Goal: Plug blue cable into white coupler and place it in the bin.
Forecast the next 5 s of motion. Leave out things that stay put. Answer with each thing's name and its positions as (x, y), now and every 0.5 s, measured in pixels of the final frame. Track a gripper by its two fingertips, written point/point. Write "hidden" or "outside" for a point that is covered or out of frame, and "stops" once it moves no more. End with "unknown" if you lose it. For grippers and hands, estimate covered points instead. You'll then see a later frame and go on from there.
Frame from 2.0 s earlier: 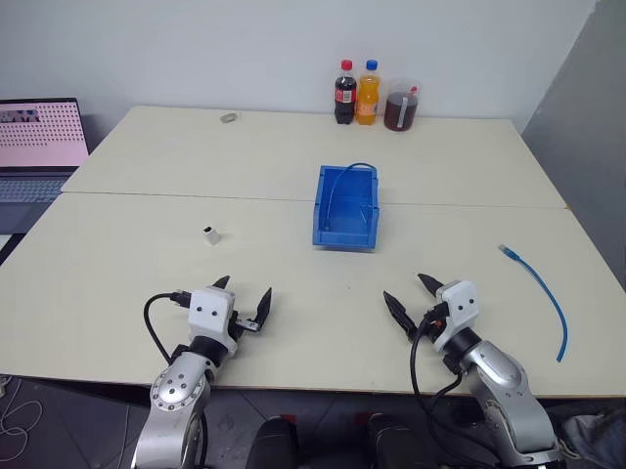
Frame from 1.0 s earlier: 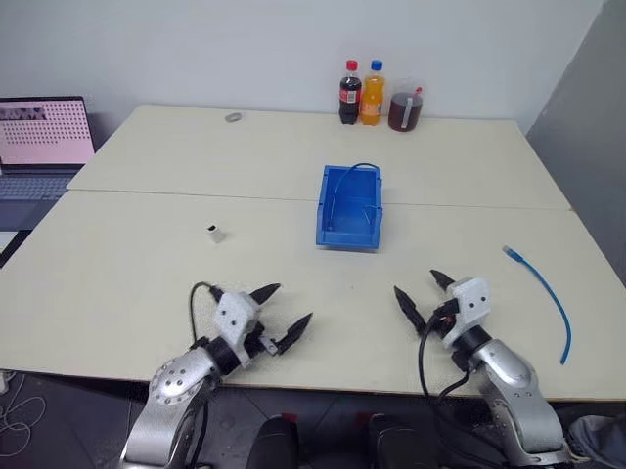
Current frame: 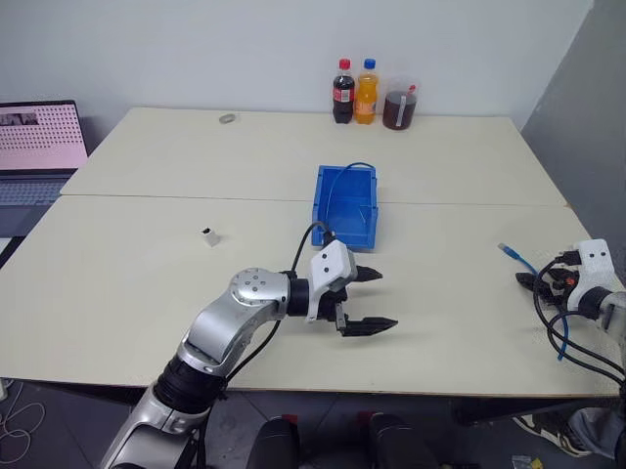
blue network cable: (548, 293) (540, 296) (450, 286) (372, 291) (373, 290) (374, 290) (390, 279) (414, 261) (439, 243) (445, 240) (450, 240)
white coupler: (210, 236) (210, 237) (198, 241) (207, 235) (211, 234) (214, 233) (212, 233) (209, 234) stops
left gripper: (383, 277)/(398, 322) (380, 278)/(394, 323) (295, 331)/(309, 373) (248, 290)/(271, 320) (284, 275)/(300, 307) (308, 276)/(316, 303) (322, 278)/(325, 295) (334, 274)/(336, 286) (345, 269)/(346, 277) (347, 269)/(349, 276) (350, 265)/(353, 272)
right gripper: (515, 275)/(543, 270) (517, 278)/(521, 273) (413, 277)/(417, 271) (339, 288)/(339, 279) (352, 312)/(356, 283) (354, 313)/(364, 282) (354, 302)/(366, 274) (349, 290)/(362, 265) (345, 278)/(359, 256) (342, 264)/(349, 256) (348, 259)/(352, 253)

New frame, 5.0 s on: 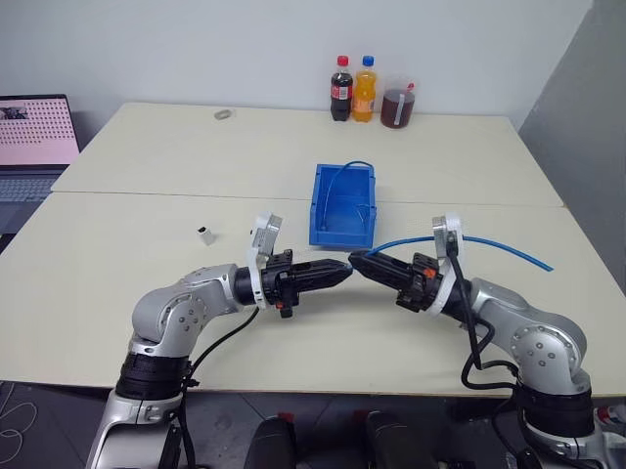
blue network cable: (450, 240) (445, 245) (445, 245) (445, 245) (445, 245) (445, 245) (450, 248) (469, 258) (463, 263) (428, 263) (405, 262)
white coupler: (206, 235) (208, 234) (211, 233) hidden hidden hidden hidden (285, 259) (329, 301) stops
left gripper: (350, 265)/(353, 272) (298, 262)/(315, 262) (238, 262)/(273, 250) (192, 256)/(240, 238) (195, 251)/(234, 236) (199, 246)/(228, 233) (217, 244)/(237, 239) (282, 255)/(293, 267) (328, 294)/(333, 313) stops
right gripper: (348, 259)/(352, 253) (348, 264)/(352, 258) (351, 264)/(355, 257) (353, 264)/(357, 257) (353, 264)/(357, 257) (354, 264)/(358, 257) (358, 266)/(362, 259) (371, 277)/(375, 270) (365, 285)/(369, 277) (344, 291)/(347, 282) (330, 293)/(332, 285)

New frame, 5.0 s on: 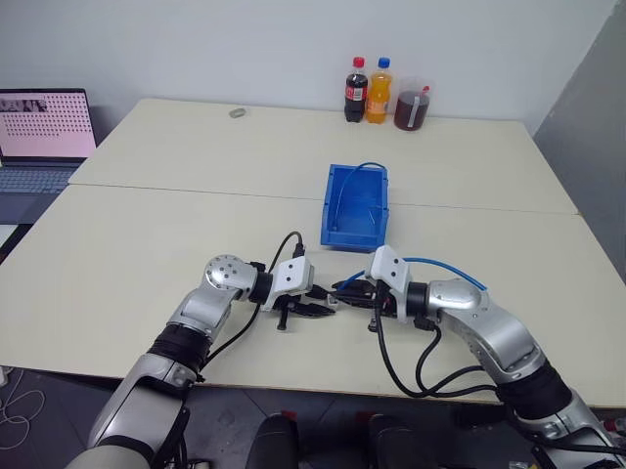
blue network cable: (405, 262) (402, 260) (395, 256) (394, 255) (395, 256) (392, 255) (392, 252) (388, 257) (393, 253) (391, 256) (389, 255)

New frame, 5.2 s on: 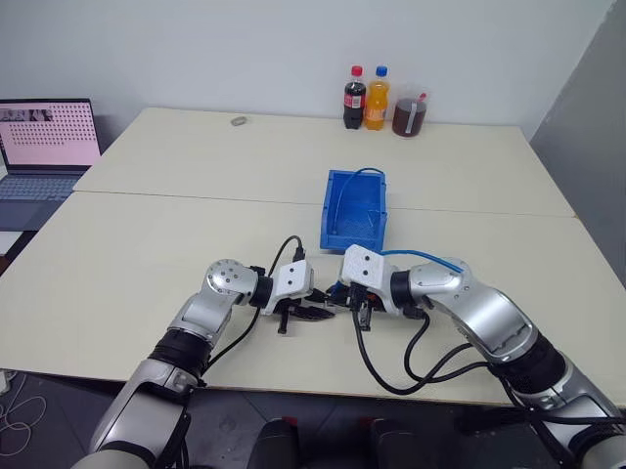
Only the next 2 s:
blue network cable: (387, 255) (382, 251) (383, 254) (393, 248) (424, 175)
white coupler: (331, 304) (331, 304) (330, 305) (330, 299) (339, 222)
left gripper: (331, 297)/(335, 315) (331, 297)/(335, 315) (330, 298)/(335, 316) (325, 299)/(329, 322) (301, 222)/(323, 254)
right gripper: (323, 299)/(325, 291) (322, 299)/(324, 291) (322, 301)/(324, 293) (324, 290)/(327, 282) (341, 208)/(345, 200)

